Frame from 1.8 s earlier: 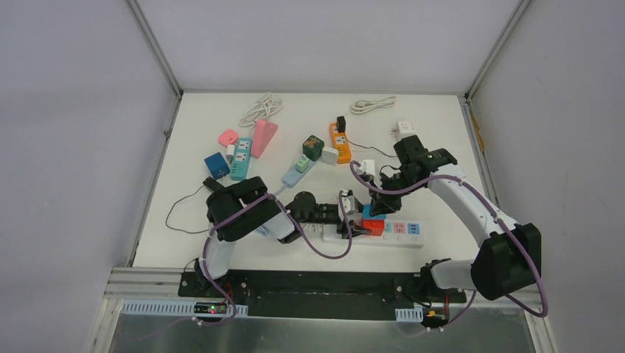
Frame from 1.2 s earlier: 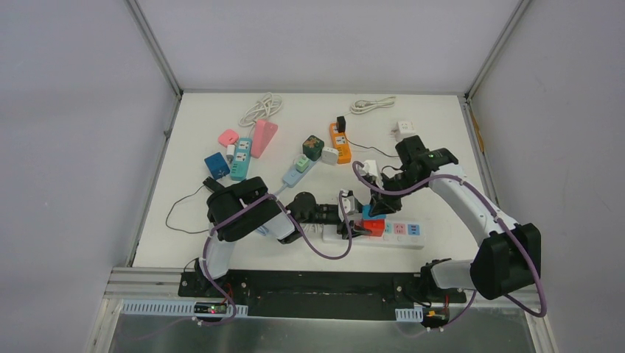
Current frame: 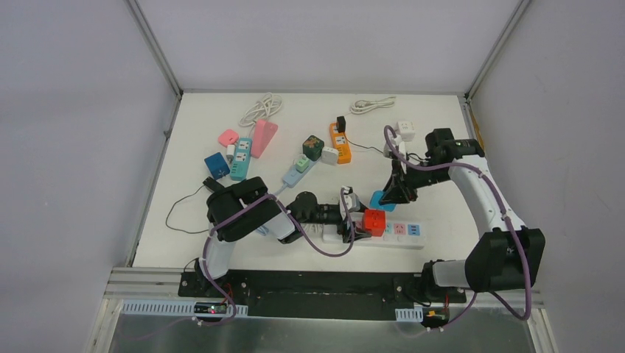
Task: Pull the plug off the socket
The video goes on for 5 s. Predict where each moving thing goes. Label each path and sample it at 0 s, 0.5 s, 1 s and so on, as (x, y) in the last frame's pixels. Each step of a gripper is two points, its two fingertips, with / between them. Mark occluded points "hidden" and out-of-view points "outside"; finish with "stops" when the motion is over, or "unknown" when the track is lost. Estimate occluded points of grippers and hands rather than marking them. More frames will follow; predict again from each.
blue square plug adapter: (383, 201) (393, 190) (403, 170) (410, 137) (420, 126) (426, 128) (419, 136) (427, 147) (430, 150) (430, 150) hidden
robot's left gripper: (371, 209)/(373, 233) (365, 202)/(370, 229) (340, 178)/(353, 203) (303, 184)/(319, 210) (278, 191)/(295, 215) (276, 189)/(293, 214) (275, 189)/(293, 213) (276, 190)/(293, 213) stops
robot's right gripper: (380, 201)/(380, 198) (390, 190)/(391, 188) (401, 168)/(403, 167) (407, 132)/(409, 130) (420, 123)/(424, 124) (426, 125)/(429, 126) (416, 134)/(419, 135) (414, 133)/(430, 138) (409, 135)/(423, 138) (402, 141)/(413, 138) (396, 173)/(405, 156)

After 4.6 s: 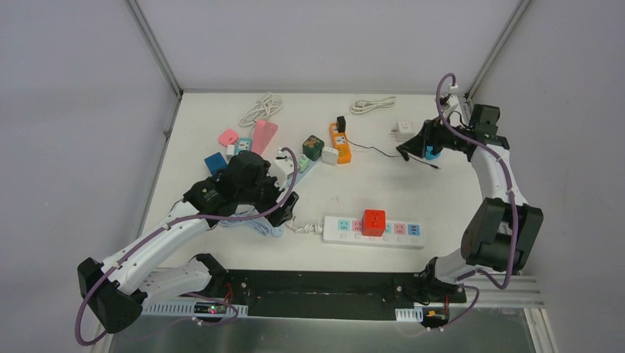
robot's right gripper: (401, 146)/(412, 139) (394, 185)/(402, 166) (396, 196)/(403, 175) (391, 206)/(393, 183) (388, 211)/(391, 187) (388, 212)/(391, 188) (387, 214)/(389, 190) (387, 216)/(388, 192) (385, 219)/(385, 194) (377, 232)/(375, 205) (373, 233)/(371, 206)

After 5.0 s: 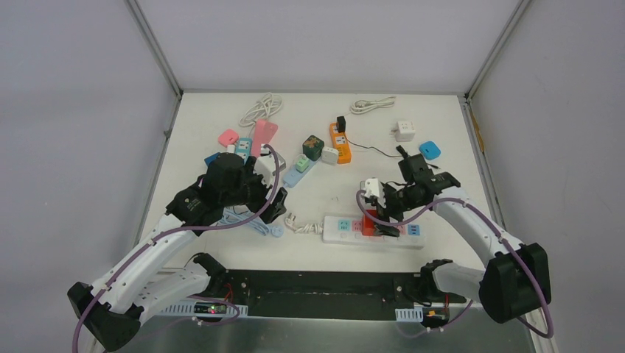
robot's left gripper: (269, 184)/(287, 207) (270, 184)/(288, 208) (278, 188)/(294, 212) (295, 198)/(310, 213) (314, 201)/(327, 225) (321, 202)/(333, 226) (331, 210)/(337, 240) (334, 214)/(338, 244) (336, 213)/(340, 244) (344, 214)/(347, 244) (345, 222)/(346, 251)
robot's right gripper: (374, 233)/(372, 206) (373, 238)/(370, 212) (373, 234)/(370, 216) (374, 234)/(371, 216) (376, 237)/(372, 219) stops

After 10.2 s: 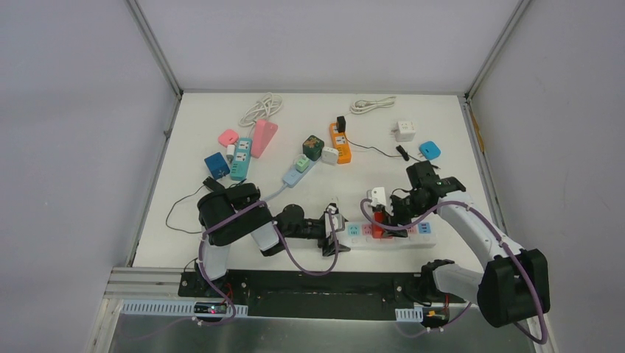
red cube plug adapter: (384, 225) (381, 226) (381, 226) (382, 226) (382, 225) (383, 223) (382, 223) (377, 220) (379, 218) (378, 219) (375, 212)
robot's left gripper: (350, 221)/(352, 245) (350, 222)/(352, 246) (350, 221)/(352, 245) (350, 222)/(352, 245) (351, 221)/(353, 245) (350, 221)/(352, 245) (351, 221)/(353, 245) (350, 219)/(353, 243) (342, 213)/(351, 239) (331, 212)/(341, 238) (322, 210)/(335, 233)
robot's right gripper: (381, 234)/(379, 216) (378, 235)/(376, 218) (381, 235)/(378, 217) (378, 234)/(376, 217) (383, 234)/(380, 217) (379, 232)/(378, 214) (378, 234)/(375, 216) (375, 225)/(375, 208) (375, 226)/(375, 209) (375, 227)/(375, 210) (370, 224)/(370, 209)

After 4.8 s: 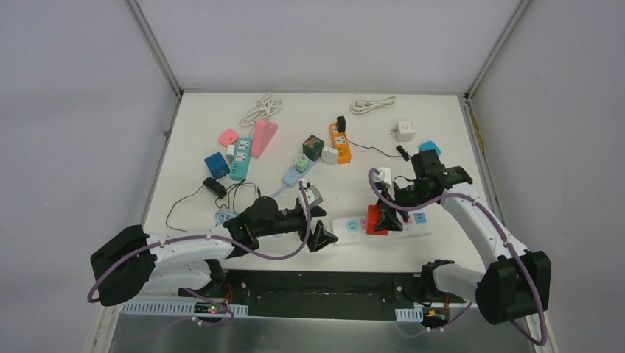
red cube plug adapter: (378, 219) (371, 203) (367, 192) (367, 189) (366, 187) (364, 187) (365, 188) (362, 191) (343, 197) (319, 193) (299, 183)
robot's left gripper: (328, 210)/(338, 236) (318, 198)/(334, 221) (342, 184)/(363, 205) (348, 188)/(366, 212) (346, 188)/(362, 215) (354, 178)/(374, 200) (361, 180)/(374, 192) (358, 183)/(370, 196) (336, 198)/(348, 210) (311, 189)/(324, 200) (285, 175)/(300, 183)
robot's right gripper: (374, 228)/(374, 211) (365, 206)/(368, 196) (362, 193)/(366, 184) (361, 191)/(366, 185) (361, 186)/(368, 181) (359, 186)/(366, 183) (359, 186)/(366, 183) (355, 186)/(364, 185) (360, 191)/(369, 186) (366, 192)/(376, 185) (369, 192)/(380, 183)

